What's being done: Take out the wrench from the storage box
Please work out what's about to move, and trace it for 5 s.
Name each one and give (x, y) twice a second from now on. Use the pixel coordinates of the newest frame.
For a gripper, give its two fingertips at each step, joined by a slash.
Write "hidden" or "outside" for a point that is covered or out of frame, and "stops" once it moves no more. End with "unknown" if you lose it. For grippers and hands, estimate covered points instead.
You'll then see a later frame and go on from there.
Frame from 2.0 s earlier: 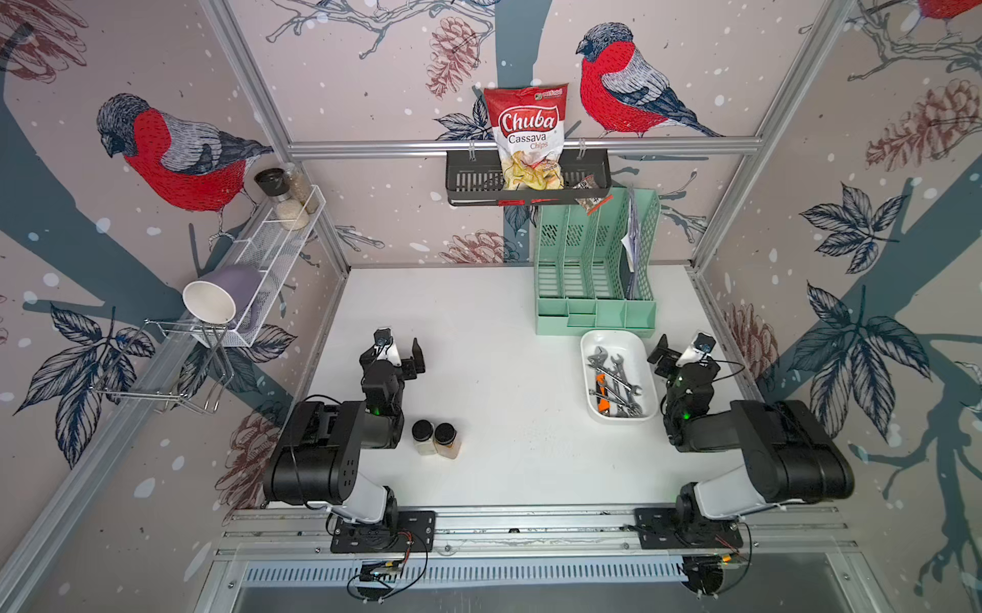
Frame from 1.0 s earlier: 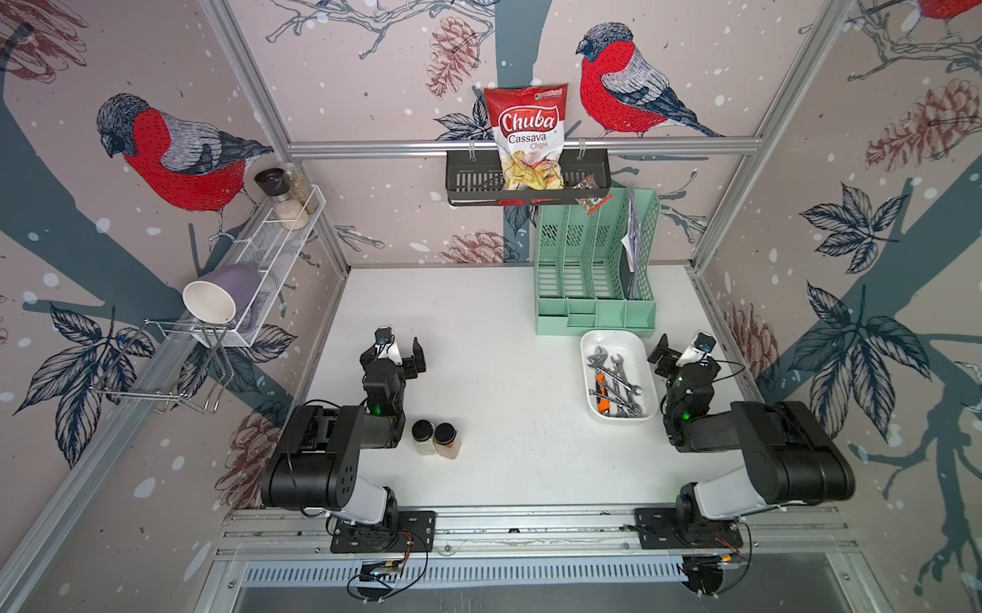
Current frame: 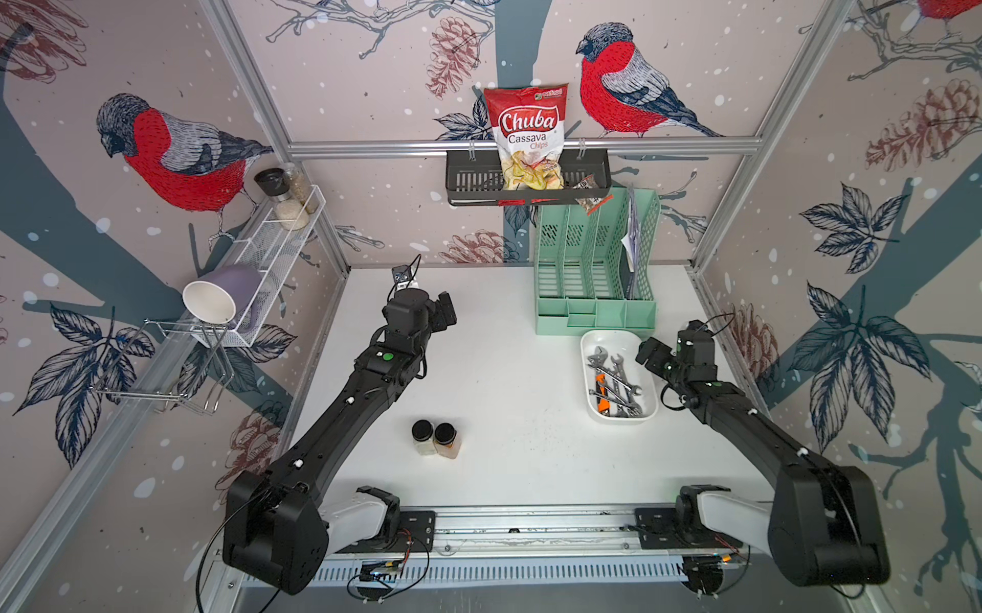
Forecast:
white storage box: (618, 375) (616, 375) (592, 373) (559, 371) (531, 367) (512, 366) stops
medium silver wrench: (615, 377) (612, 377) (591, 374) (559, 372) (532, 370) (515, 368) stops
small silver wrench: (620, 398) (617, 398) (594, 396) (562, 394) (534, 391) (516, 390) stops
large silver wrench: (626, 385) (623, 385) (601, 382) (570, 379) (541, 376) (524, 374) stops
orange-handled adjustable wrench: (600, 382) (597, 380) (577, 379) (545, 376) (517, 374) (499, 373) stops
robot's left gripper: (407, 302)/(446, 295) (418, 306)/(456, 300) stops
robot's right gripper: (642, 346)/(672, 363) (617, 365)/(644, 376) (594, 366)/(620, 372) (565, 362)/(588, 368) (536, 356)/(560, 360) (515, 354)/(539, 357) (514, 354)/(540, 357) (514, 359)/(541, 361) (532, 355)/(561, 340) (510, 348)/(519, 328) (502, 359)/(508, 344)

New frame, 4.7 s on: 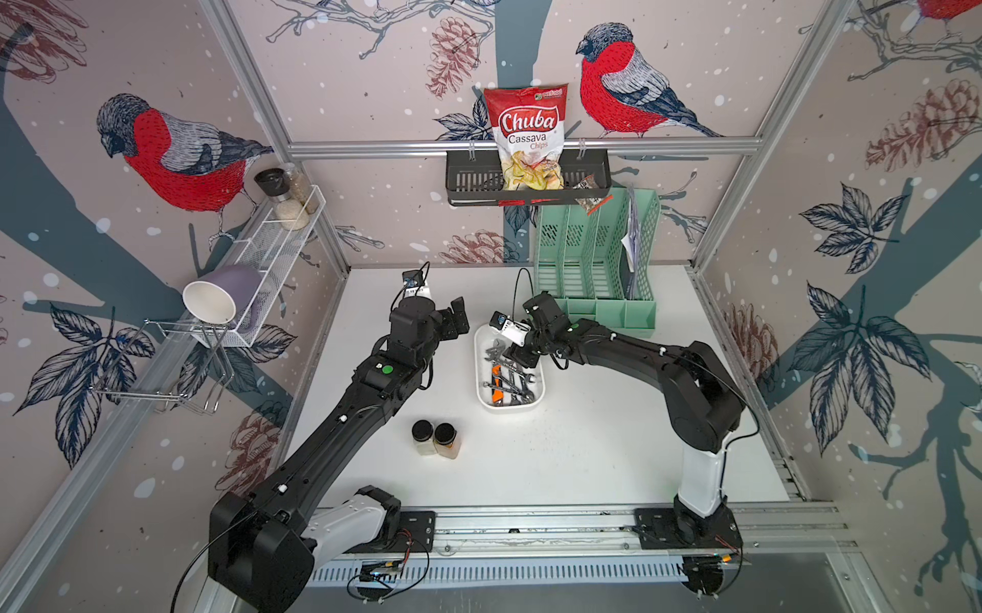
medium silver wrench: (513, 368) (513, 368) (513, 368) (513, 368) (513, 368) (513, 368) (510, 354) (508, 340) (542, 336) (580, 369) (585, 383)
robot's right gripper: (504, 355)/(512, 337) (503, 363)/(508, 351) (501, 369)/(505, 357) (501, 369)/(505, 359) (503, 368)/(505, 362) (503, 366)/(505, 361) (498, 348)/(500, 344) (498, 332)/(502, 329) (533, 332)/(538, 330) (577, 367)/(583, 367) (581, 377)/(586, 378)

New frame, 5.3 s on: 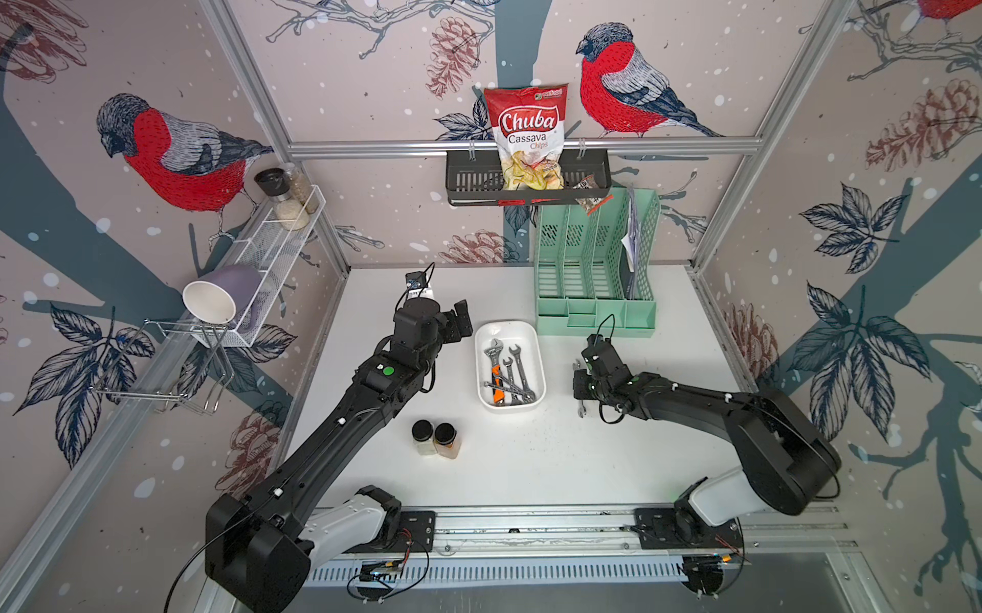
small silver wrench: (514, 389) (514, 389) (514, 389) (514, 389) (514, 389) (514, 389) (514, 389) (512, 385) (506, 368) (506, 341) (574, 357)
robot's right gripper: (577, 381)/(582, 381) (578, 383)/(583, 383) (566, 366)/(582, 365) (518, 359)/(528, 352) (501, 381)/(510, 373) (505, 388)/(512, 380) (505, 383)/(509, 379) (507, 380)/(511, 377) (502, 364)/(505, 362) (500, 334)/(504, 332) (566, 344)/(571, 343)

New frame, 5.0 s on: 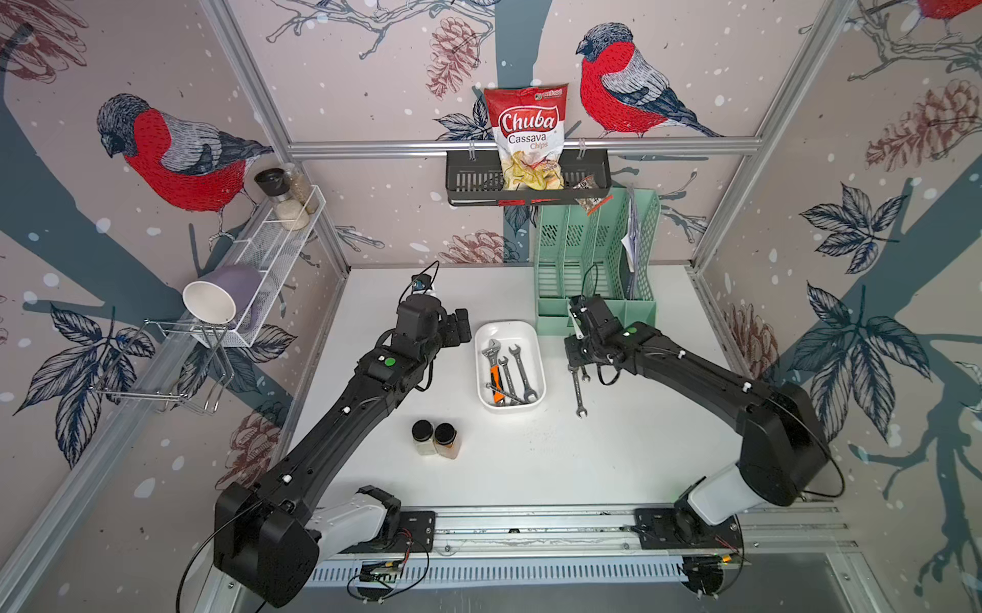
small silver wrench: (578, 359) (601, 385) stops
robot's right gripper: (572, 349)/(577, 347) (595, 377)/(600, 376) (596, 381)/(600, 380) (598, 385)/(602, 385) (596, 382)/(601, 382) (594, 380)/(601, 379) (591, 376)/(604, 375) (577, 349)/(591, 347) (520, 344)/(531, 341) (513, 359)/(523, 356) (510, 367)/(524, 362)

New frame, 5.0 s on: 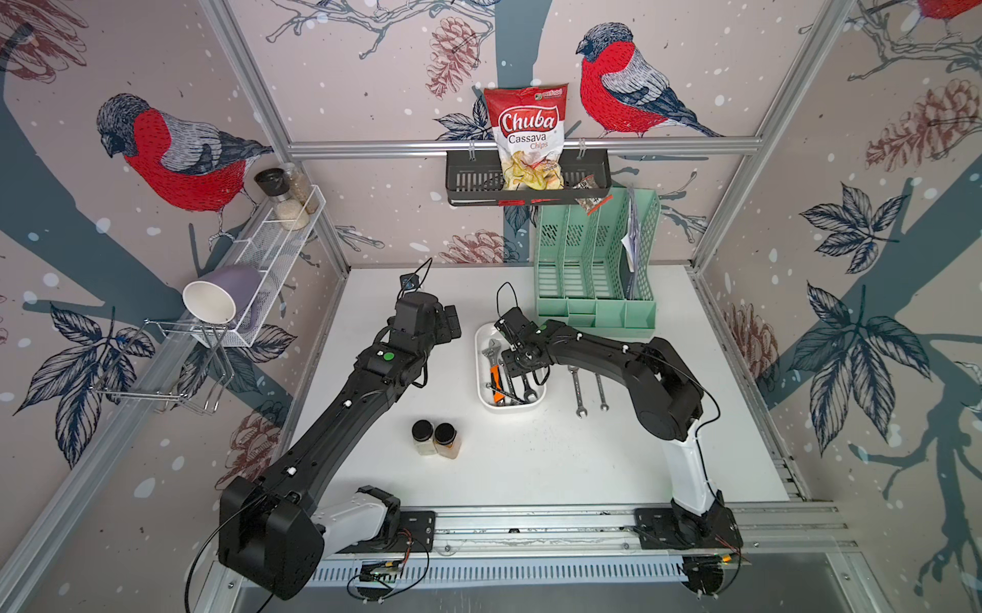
large silver wrench: (522, 374) (522, 374) (523, 374) (523, 372) (523, 370) (521, 367) (519, 358) (516, 346) (516, 341) (524, 341) (541, 348)
robot's right gripper: (510, 367)/(524, 362) (512, 367)/(524, 364) (514, 368)/(525, 365) (518, 366)/(523, 365) (517, 363)/(522, 361) (519, 362)/(525, 361) (514, 351)/(519, 350) (509, 339)/(515, 338) (509, 335)/(515, 333) (512, 328)/(518, 326) (528, 332)/(534, 330)

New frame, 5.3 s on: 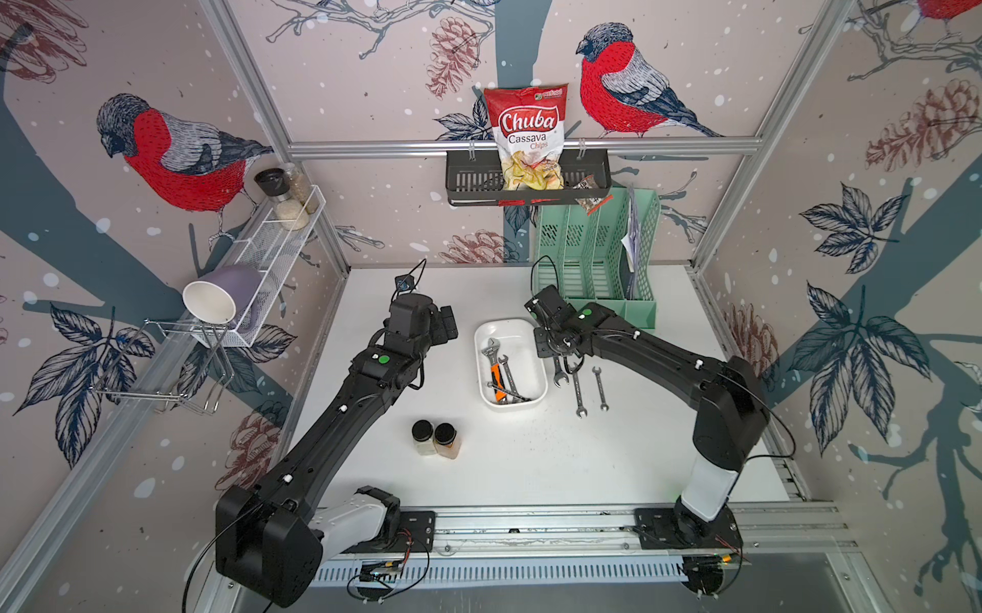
large silver wrench: (552, 352) (561, 384) (560, 398) stops
robot's left gripper: (409, 319)/(448, 311) (409, 318)/(448, 311) (408, 318)/(447, 310) (408, 318)/(447, 310) (408, 318)/(447, 310) (407, 317)/(447, 309) (406, 316)/(446, 308) (406, 316)/(445, 309) (404, 315)/(443, 307) (397, 332)/(436, 321) (395, 349)/(433, 336)
robot's right gripper: (548, 343)/(554, 342) (562, 376)/(569, 376) (555, 385)/(561, 385) (557, 388)/(563, 388) (558, 389)/(564, 389) (554, 384)/(563, 384) (558, 363)/(569, 363) (521, 369)/(533, 365) (494, 364)/(506, 359) (495, 376)/(506, 372) (504, 373)/(512, 370)

